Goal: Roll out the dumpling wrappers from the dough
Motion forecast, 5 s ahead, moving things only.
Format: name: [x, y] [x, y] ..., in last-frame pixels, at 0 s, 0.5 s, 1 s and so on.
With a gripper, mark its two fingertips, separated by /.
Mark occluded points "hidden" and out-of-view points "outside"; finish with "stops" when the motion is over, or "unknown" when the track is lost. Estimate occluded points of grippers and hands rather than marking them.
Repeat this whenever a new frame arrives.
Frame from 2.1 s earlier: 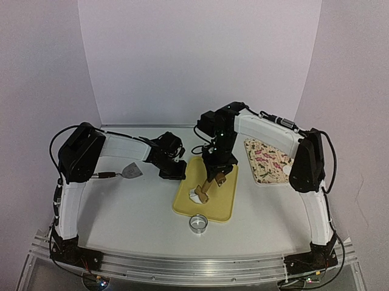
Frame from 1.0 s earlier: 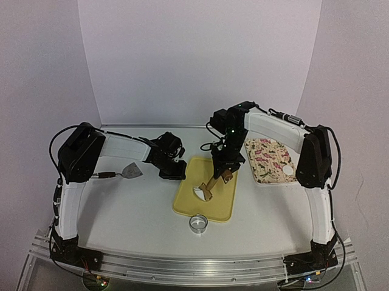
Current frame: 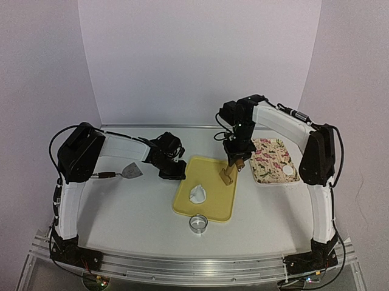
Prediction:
wooden double-ended roller: [232, 169] [218, 173] [210, 183] [209, 187] [208, 188] [207, 189] [206, 190] stops
right gripper: [230, 165]/[235, 167] [215, 169]/[220, 171] [206, 179]/[211, 181] [205, 183]/[210, 184] [204, 185]/[209, 186] [203, 186]/[208, 187] stops

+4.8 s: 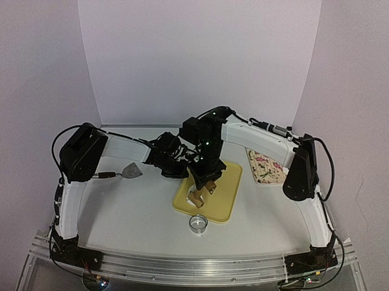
wooden double-ended roller: [202, 193] [208, 189] [216, 185] [228, 181] [237, 179] [237, 170] [218, 169] [205, 182] [200, 188] stops
white dough: [194, 195] [196, 194] [200, 192] [203, 191] [198, 194] [198, 193] [197, 192] [195, 194] [193, 195] stops
right gripper: [198, 189]/[203, 190] [207, 184]/[212, 186] [216, 181]/[220, 183] [228, 177]/[232, 179] [236, 175]/[240, 177] [235, 167]/[240, 169] [216, 164]/[220, 167] [202, 177]/[207, 180] [198, 183]/[203, 185] stops

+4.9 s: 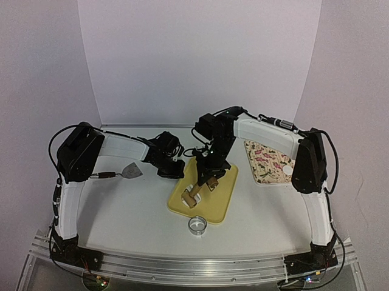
wooden double-ended roller: [199, 190] [197, 190] [196, 191] [198, 191] [202, 191] [209, 189] [218, 186] [223, 185] [227, 185] [232, 184] [236, 182]
white dough: [191, 195] [189, 196] [189, 196] [189, 196] [190, 196] [194, 195] [198, 194] stops
right gripper: [198, 185]/[203, 187] [196, 186]/[201, 187] [195, 186]/[200, 188] [198, 186]/[202, 188] [203, 185]/[208, 188] [211, 183]/[215, 187] [220, 181]/[223, 184] [224, 180]/[228, 183] [229, 179]/[233, 183] [234, 179]/[237, 182] [237, 176]/[241, 180]

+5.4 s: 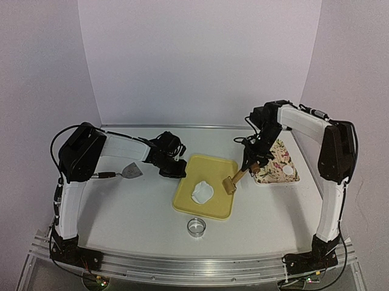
wooden double-ended roller: [242, 175] [232, 164] [215, 178] [211, 183] [216, 182] [226, 179] [227, 179] [228, 180] [229, 180] [230, 180] [232, 180]
right gripper: [241, 170]/[246, 173] [231, 158]/[235, 162] [214, 172]/[218, 176] [211, 177]/[215, 180] [217, 176]/[221, 180] [227, 173]/[231, 177] [227, 174]/[232, 178] [229, 174]/[233, 178] [230, 175]/[234, 178] [232, 175]/[236, 178] [234, 175]/[237, 178]

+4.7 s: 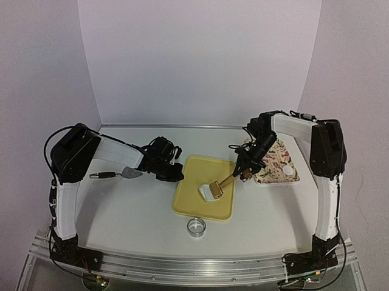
wooden double-ended roller: [231, 180] [233, 180] [235, 180] [237, 180] [240, 178] [245, 167] [233, 170] [213, 179] [211, 184] [212, 186] [211, 188]
right gripper: [233, 175]/[236, 178] [234, 175]/[238, 178] [236, 175]/[239, 178] [238, 175]/[242, 178] [241, 173]/[245, 176] [244, 161]/[248, 165] [232, 163]/[236, 166] [212, 173]/[216, 176] [211, 178]/[215, 181] [213, 181]/[216, 184] [211, 182]/[215, 186]

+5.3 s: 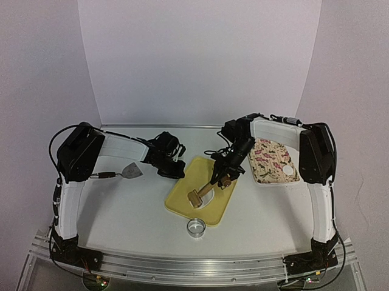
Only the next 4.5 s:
wooden double-ended roller: [210, 189] [215, 188] [227, 184] [238, 181] [232, 184] [222, 187] [215, 188] [209, 190] [203, 191] [198, 193]
white dough: [202, 196] [207, 197] [214, 195] [217, 195] [211, 198] [203, 201] [197, 203] [191, 204] [186, 206] [181, 207]
yellow tray: [202, 190] [201, 189] [203, 187] [203, 187] [200, 188] [196, 189] [195, 190] stops
right gripper: [210, 183]/[215, 186] [217, 183]/[221, 186] [229, 178]/[233, 182] [240, 176]/[244, 179] [233, 178]/[237, 181] [223, 181]/[227, 184] [215, 182]/[219, 185] [210, 183]/[214, 187] [204, 185]/[208, 188] [199, 187]/[203, 190]

